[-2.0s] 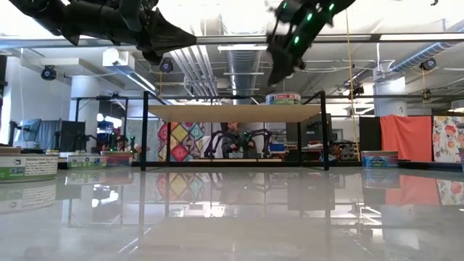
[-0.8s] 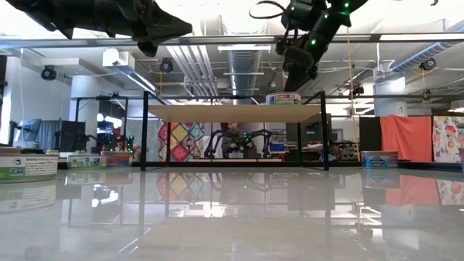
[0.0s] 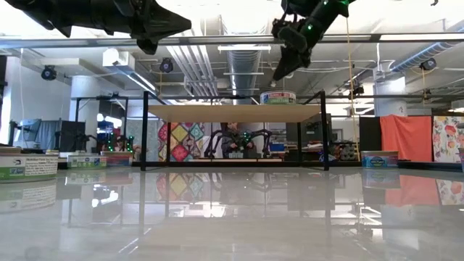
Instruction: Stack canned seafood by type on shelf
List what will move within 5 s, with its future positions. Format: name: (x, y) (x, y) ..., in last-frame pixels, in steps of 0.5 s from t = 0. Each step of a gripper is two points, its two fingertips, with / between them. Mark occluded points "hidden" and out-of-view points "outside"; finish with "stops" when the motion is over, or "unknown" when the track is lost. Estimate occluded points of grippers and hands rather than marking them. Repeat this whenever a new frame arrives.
green Bumble Bee tuna can: (18, 167) (18, 167) (18, 167) (18, 167) (18, 167) (18, 167) (39, 168) (66, 169) (93, 170) (110, 171) (125, 171)
robot's left gripper: (192, 25)/(192, 25) (183, 26)/(183, 26) (167, 24)/(167, 24) (129, 21)/(129, 21) (62, 92)/(62, 92) (32, 141)/(32, 141) (20, 162)/(20, 162) (127, 92)/(127, 92) (32, 158)/(32, 158) (73, 172)/(73, 172) (48, 127)/(48, 127)
robot's right gripper: (274, 79)/(274, 79) (279, 92)/(280, 92) (281, 95)/(281, 95) (264, 43)/(264, 44) (260, 7)/(260, 8) (281, 32)/(281, 33) (295, 17)/(294, 19) (274, 44)/(274, 45) (230, 115)/(231, 115) (238, 133)/(239, 134) (199, 172)/(217, 170)

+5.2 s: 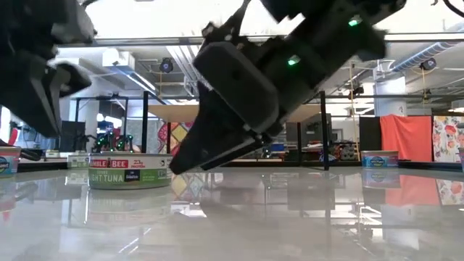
green Bumble Bee tuna can: (130, 171) (127, 171) (127, 171) (128, 170) (133, 158) (168, 100) (247, 43) (275, 66) (275, 84) (272, 94) (274, 94)
robot's left gripper: (53, 138)/(53, 138) (86, 175)/(86, 175) (102, 184)/(102, 184) (107, 181)/(107, 181) (109, 178)/(109, 178) (124, 107)/(124, 107) (191, 44)/(191, 44) (245, 43)/(245, 43) (260, 58)/(260, 58) (270, 71)/(270, 71) (275, 79)/(275, 79)
robot's right gripper: (180, 167)/(204, 167) (125, 182)/(161, 176) (114, 179)/(152, 172) (112, 175)/(151, 171) (114, 165)/(154, 167) (159, 84)/(181, 97) (254, 47)/(262, 56) (277, 71)/(284, 76) (273, 86)/(280, 90) (269, 96)/(277, 99) (272, 96)/(277, 99)

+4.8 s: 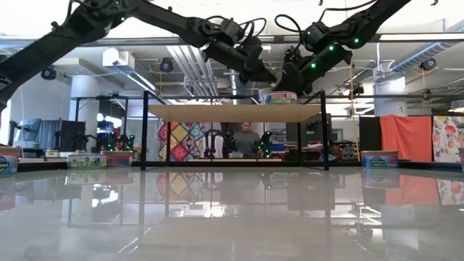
robot's left gripper: (275, 78)/(275, 78) (275, 79)/(275, 79) (278, 79)/(278, 79) (279, 84)/(279, 84) (278, 85)/(278, 85) (278, 90)/(278, 90) (277, 96)/(277, 96) (277, 96)/(277, 96) (277, 90)/(277, 90) (269, 25)/(269, 25) outside
robot's right gripper: (271, 96)/(278, 99) (279, 92)/(281, 97) (276, 94)/(277, 99) (273, 99)/(274, 103) (274, 100)/(275, 105) (274, 100)/(276, 105) (277, 100)/(279, 106) (284, 95)/(284, 101) (287, 62)/(287, 69) (287, 37)/(284, 44) (282, 15)/(273, 27)

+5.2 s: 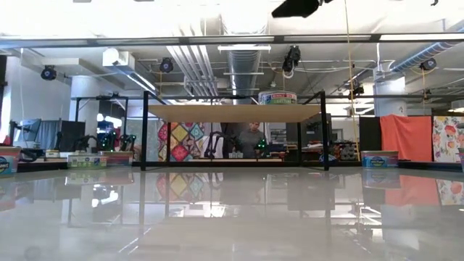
green Bumble Bee tuna can: hidden hidden hidden hidden (142, 172) (168, 171) (184, 171) (184, 171) (182, 172) (197, 143) (216, 107)
robot's left gripper: outside outside outside outside outside (101, 107)/(101, 107) (103, 175)/(103, 175) (145, 172)/(145, 172) (160, 170)/(160, 170) (193, 177)/(193, 177) (164, 100)/(164, 100)
robot's right gripper: outside/(273, 15) outside outside/(271, 15) outside/(261, 16) outside/(259, 11) (301, 50)/(270, 72) (282, 125)/(269, 128) (228, 177)/(226, 169) (186, 182)/(191, 174) (181, 174)/(186, 171) (188, 171)/(193, 169)

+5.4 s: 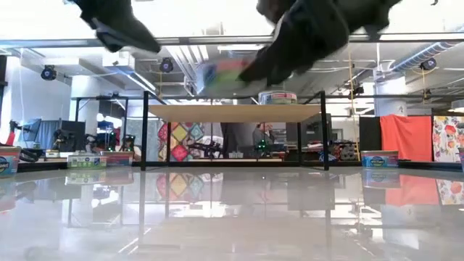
green Bumble Bee tuna can: (232, 78) (276, 55) (277, 80) (277, 83) (277, 85) stops
robot's left gripper: (160, 50)/(160, 50) (221, 40)/(221, 40) (257, 44)/(257, 44) (277, 59)/(277, 59) (282, 72)/(282, 72) (281, 82)/(281, 82) (279, 86)/(279, 86) (281, 82)/(281, 82) (276, 63)/(276, 63) (251, 84)/(251, 84) (256, 97)/(256, 97)
robot's right gripper: (242, 78)/(234, 88) (276, 57)/(278, 64) (277, 81)/(281, 88) (279, 86)/(283, 93) (278, 90)/(281, 98) (281, 92)/(283, 100) (290, 95)/(291, 102) (294, 79)/(294, 88) (299, 65)/(300, 74) (311, 64)/(310, 74) (311, 63)/(309, 73)

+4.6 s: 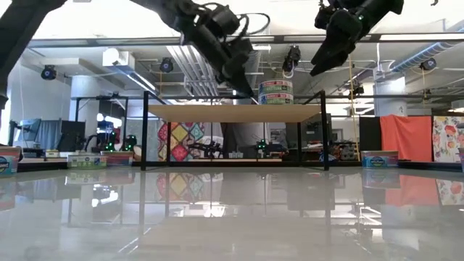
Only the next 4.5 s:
robot's left gripper: (252, 94)/(252, 94) (256, 97)/(256, 97) (257, 95)/(257, 95) (211, 45)/(211, 45) (114, 54)/(114, 54) (92, 115)/(92, 115) (84, 131)/(84, 131) (86, 138)/(86, 138) (93, 137)/(93, 137) (89, 145)/(89, 145)
robot's right gripper: (311, 63)/(310, 74) (311, 63)/(309, 73) (310, 62)/(309, 73) (312, 59)/(309, 70) (309, 47)/(302, 58) (313, 34)/(304, 50) (336, 20)/(315, 41) (342, 23)/(320, 43) (345, 36)/(324, 53) (348, 33)/(327, 53)

